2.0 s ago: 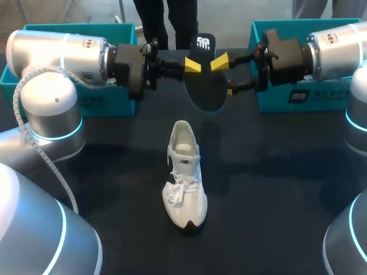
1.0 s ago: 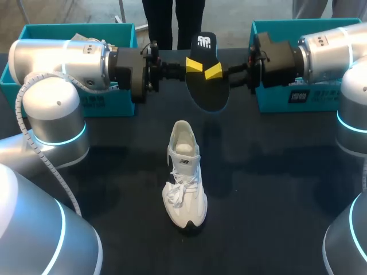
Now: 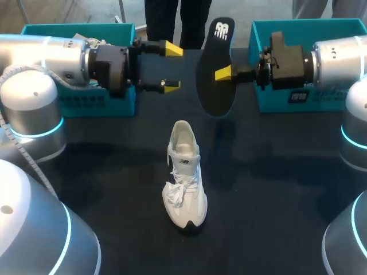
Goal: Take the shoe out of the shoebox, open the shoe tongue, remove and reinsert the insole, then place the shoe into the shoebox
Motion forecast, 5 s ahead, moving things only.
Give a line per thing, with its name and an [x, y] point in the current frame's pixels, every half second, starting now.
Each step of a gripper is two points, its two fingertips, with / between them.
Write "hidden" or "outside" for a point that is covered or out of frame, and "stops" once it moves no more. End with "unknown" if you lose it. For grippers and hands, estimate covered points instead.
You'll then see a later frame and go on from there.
black insole: [217, 70] [215, 62] [213, 54] [215, 54] [207, 54] [205, 57] [201, 65] [196, 72] [191, 79] [187, 85] [186, 92]
robot's left gripper: [180, 55]/[178, 84] [162, 61]/[158, 94] [161, 64]/[156, 97] [160, 69]/[152, 104] [152, 91]/[141, 124] [149, 100]/[139, 131] [150, 108]/[143, 138] [156, 115]/[150, 144] [158, 119]/[153, 148] [160, 123]/[157, 151] [165, 121]/[162, 149]
robot's right gripper: [216, 77]/[216, 78] [212, 71]/[212, 71] [211, 70]/[211, 70] [214, 74]/[214, 74] [207, 77]/[207, 77] [204, 78]/[204, 78] [201, 87]/[201, 86] [193, 94]/[193, 94] [187, 98]/[187, 97] [185, 105]/[185, 104] [184, 109]/[184, 109]

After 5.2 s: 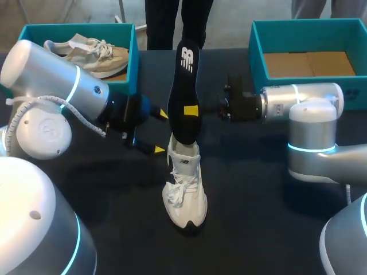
black insole: [185, 94] [183, 96] [182, 101] [182, 107] [182, 113] [181, 118] [182, 122] [183, 123] [184, 125] [182, 135] [183, 136]
robot's right gripper: [184, 111]/[184, 110] [182, 112]/[182, 112] [181, 117]/[181, 116] [181, 123]/[181, 123] [180, 130]/[181, 130] [180, 137]/[180, 137] [179, 138]/[180, 137] [178, 131]/[178, 130] [179, 136]/[179, 136] [178, 148]/[178, 148] [177, 143]/[177, 142]

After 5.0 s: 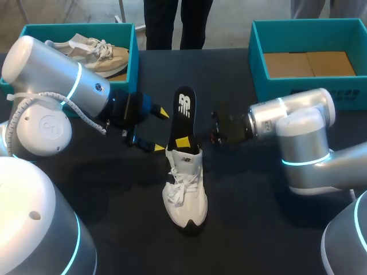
black insole: [183, 136] [184, 136] [183, 144] [183, 149] [183, 149] [183, 154] [183, 156] [184, 157] [184, 157] [183, 164] [183, 171]
robot's right gripper: [177, 143]/[177, 142] [179, 138]/[179, 138] [176, 150]/[176, 150] [174, 147]/[174, 145] [175, 141]/[175, 140] [173, 147]/[173, 147] [171, 147]/[172, 145] [176, 140]/[178, 136] [180, 138]/[181, 137] [178, 146]/[178, 145] [177, 152]/[177, 152]

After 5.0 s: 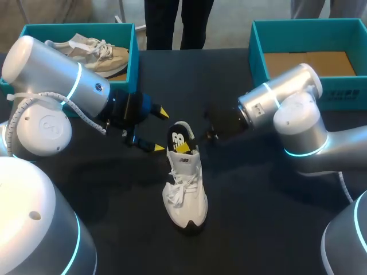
black insole: [183, 171] [184, 171] [184, 171] [183, 176] stops
robot's left gripper: [166, 120]/[162, 148] [166, 120]/[162, 148] [166, 120]/[162, 148] [166, 120]/[162, 148] [166, 120]/[162, 148] [166, 120]/[162, 148] [166, 120]/[162, 148] [166, 120]/[162, 148] [166, 122]/[160, 150] [151, 104]/[144, 133] [122, 88]/[113, 116]
robot's right gripper: [177, 152]/[177, 152] [177, 141]/[179, 139] [180, 136]/[180, 136] [179, 145]/[179, 145] [177, 147]/[178, 146] [175, 140]/[177, 138] [173, 124]/[175, 120] [182, 119]/[182, 118] [189, 121]/[189, 121] [190, 127]/[190, 127] [188, 125]/[188, 125]

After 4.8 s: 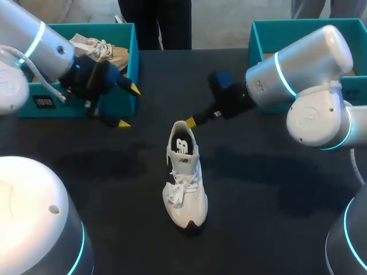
robot's left gripper: [134, 95]/[126, 124] [108, 82]/[99, 111] [91, 74]/[85, 103] [87, 73]/[82, 102] stops
robot's right gripper: [188, 125]/[188, 125] [190, 125]/[190, 125] [184, 130]/[184, 130] [179, 138]/[179, 138] [180, 139]/[180, 139] [181, 150]/[181, 150] [183, 156]/[183, 156] [180, 151]/[180, 151] [183, 148]/[183, 148] [183, 143]/[183, 143] [184, 146]/[184, 146]

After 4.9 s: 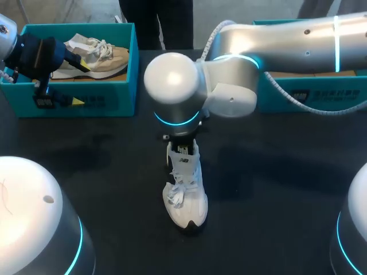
robot's right gripper: [185, 144]/[185, 144] [181, 151]/[181, 151] [181, 154]/[181, 154] [181, 151]/[181, 151] [183, 160]/[183, 160] [179, 157]/[191, 157] [172, 158]/[202, 156] [172, 156]/[202, 154] [170, 150]/[202, 146] [166, 148]/[199, 144] [172, 161]/[190, 160]

